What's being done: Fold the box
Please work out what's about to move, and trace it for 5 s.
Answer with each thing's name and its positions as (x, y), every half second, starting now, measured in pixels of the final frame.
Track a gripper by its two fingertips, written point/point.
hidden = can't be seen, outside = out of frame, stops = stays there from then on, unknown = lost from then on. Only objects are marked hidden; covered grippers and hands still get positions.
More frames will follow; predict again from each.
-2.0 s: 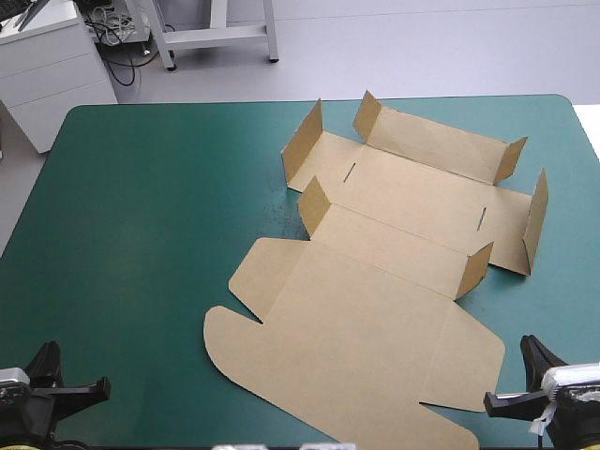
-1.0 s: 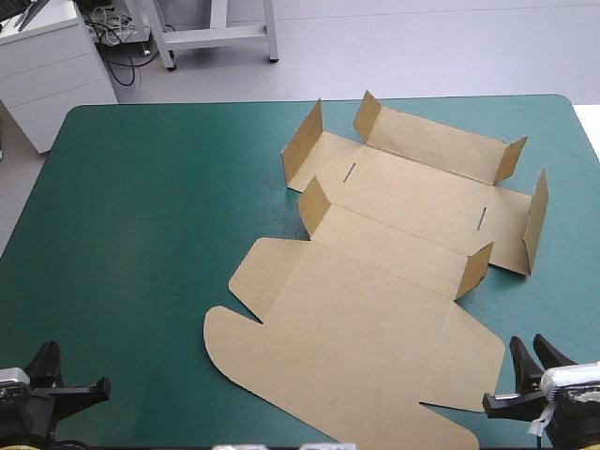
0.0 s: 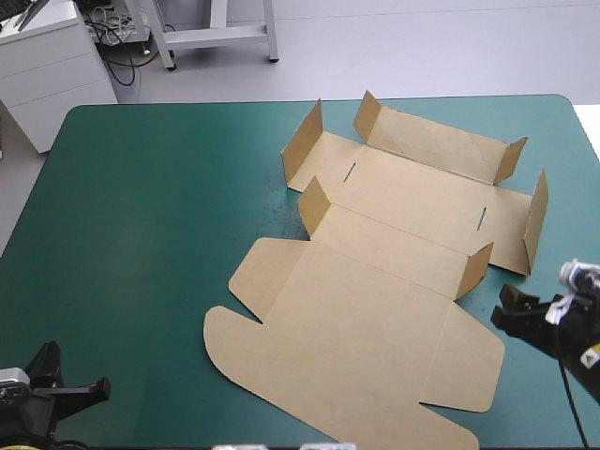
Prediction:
brown cardboard box: (382, 277) (382, 277) (383, 277) (383, 277) (372, 277) (343, 274) (312, 274) (303, 270) (308, 278) stops
left gripper: (48, 343)/(54, 342) (48, 343)/(54, 342) (48, 343)/(54, 342) (48, 343)/(54, 342) (48, 343)/(54, 342) (48, 343)/(54, 342) (48, 343)/(54, 342) (48, 343)/(54, 342) (48, 343)/(54, 342) (48, 343)/(54, 342) (33, 342)/(54, 340)
right gripper: (505, 287)/(557, 296) (484, 254)/(525, 268) (479, 259)/(507, 268) (474, 265)/(488, 269) (450, 256)/(455, 256) (394, 222)/(398, 220) (337, 196)/(339, 190) (316, 195)/(317, 189) (318, 199)/(322, 188) (326, 195)/(347, 166) (366, 184)/(403, 160)

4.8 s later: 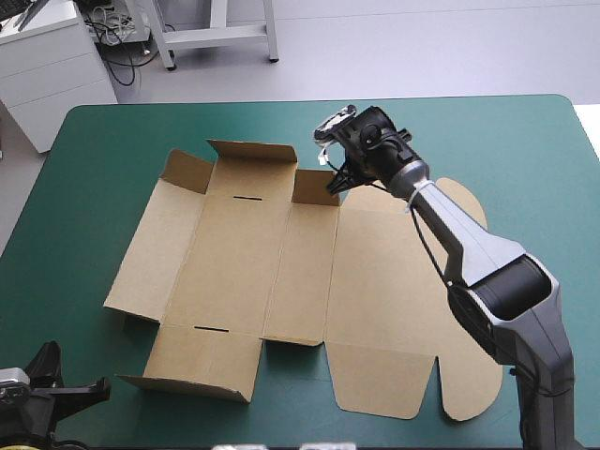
brown cardboard box: (308, 278) (308, 278) (308, 278) (308, 278) (308, 278) (308, 278) (308, 278) (307, 278) (308, 277) (313, 282) (311, 299)
left gripper: (48, 343)/(54, 342) (15, 341)/(52, 336) (0, 300)/(44, 291) (12, 229)/(60, 226) (43, 219)/(85, 223) (120, 274)/(138, 264) (140, 272)/(158, 263) (146, 273)/(157, 267) (155, 264)/(161, 262) (194, 210)/(199, 211) (246, 177)/(248, 182)
right gripper: (339, 187)/(371, 157) (400, 181)/(444, 163) (462, 225)/(511, 214) (502, 295)/(554, 289) (519, 330)/(573, 326) (519, 331)/(574, 327) (520, 333)/(575, 328) (521, 334)/(575, 329) (521, 336)/(576, 331) (523, 346)/(577, 340) (524, 352)/(578, 345)

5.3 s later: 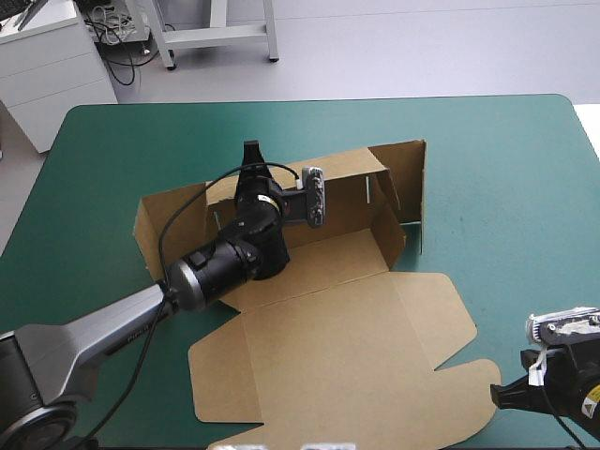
left gripper: (265, 176)/(267, 182) (275, 184)/(275, 189) (278, 185)/(279, 191) stops
right gripper: (524, 352)/(578, 345) (520, 350)/(574, 344) (513, 350)/(566, 344) (494, 338)/(546, 334) (479, 259)/(528, 255) (456, 164)/(503, 162) (441, 161)/(484, 159) (438, 190)/(477, 190) (423, 210)/(458, 214) (406, 229)/(436, 237) (390, 246)/(416, 256)

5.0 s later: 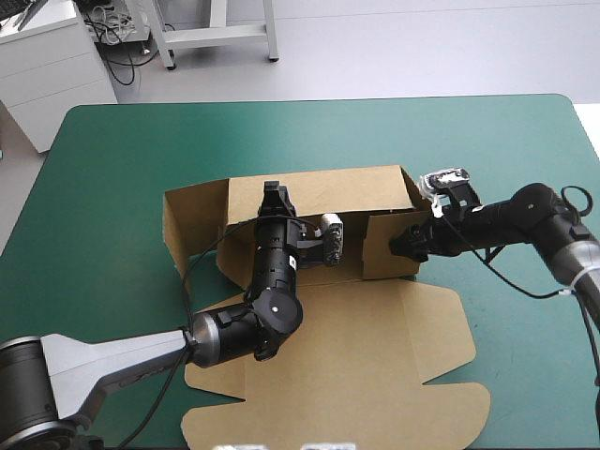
brown cardboard box: (322, 310) (321, 310) (320, 310) (324, 308) (330, 299) (331, 287) (327, 292) (326, 292) (327, 288) (329, 292) (333, 314)
left gripper: (278, 188)/(279, 193) (278, 188)/(279, 193) (277, 187)/(278, 192) (273, 184)/(278, 217) (284, 192)/(285, 235) (297, 208)/(298, 249) (242, 177)/(257, 211) (136, 143)/(160, 170) (110, 179)/(116, 205) (91, 205)/(83, 231) (93, 202)/(87, 229)
right gripper: (390, 247)/(415, 258) (384, 240)/(419, 235) (394, 232)/(407, 229) (397, 229)/(405, 227) (399, 216)/(406, 214) (393, 198)/(400, 196) (390, 202)/(397, 200) (393, 199)/(400, 198) (403, 191)/(410, 190) (412, 193)/(419, 193) (415, 223)/(421, 222)

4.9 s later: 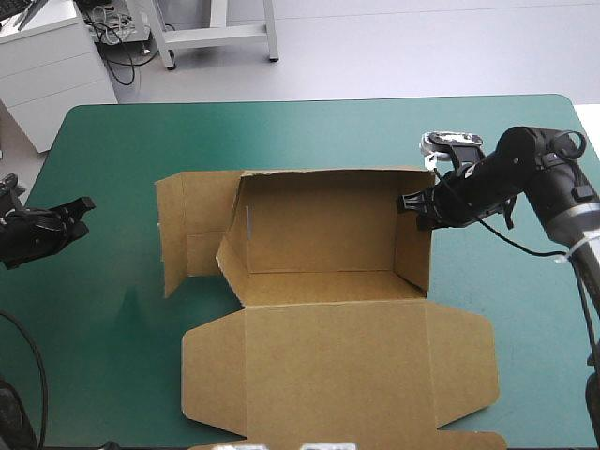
right gripper: (417, 223)/(424, 222) (406, 222)/(412, 221) (402, 215)/(409, 214) (398, 215)/(421, 213) (394, 215)/(432, 212) (390, 219)/(438, 216) (386, 234)/(429, 231) (388, 245)/(414, 243) (396, 245)/(404, 243) (389, 245)/(411, 243) (378, 236)/(430, 234)

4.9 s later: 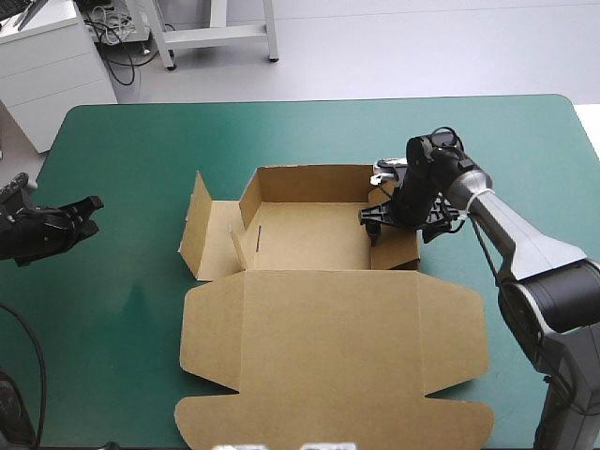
brown cardboard box: (335, 309) (335, 309) (335, 309) (335, 309) (335, 309) (334, 306) (330, 293) (326, 280) (316, 267) (305, 255) (311, 249)
left gripper: (102, 202)/(97, 228) (103, 203)/(99, 229) (104, 204)/(100, 230) (107, 204)/(103, 230) (114, 204)/(110, 230) (115, 205)/(109, 230) (115, 209)/(108, 232) (116, 213)/(107, 235) (130, 213)/(123, 230) (150, 212)/(148, 223) (182, 203)/(182, 210)
right gripper: (373, 245)/(426, 242) (388, 215)/(441, 213) (402, 188)/(455, 186) (383, 209)/(435, 207) (380, 226)/(429, 225) (388, 227)/(423, 226) (400, 217)/(423, 216) (412, 207)/(423, 206) (412, 195)/(420, 194) (408, 183)/(415, 182) (407, 173)/(414, 173)

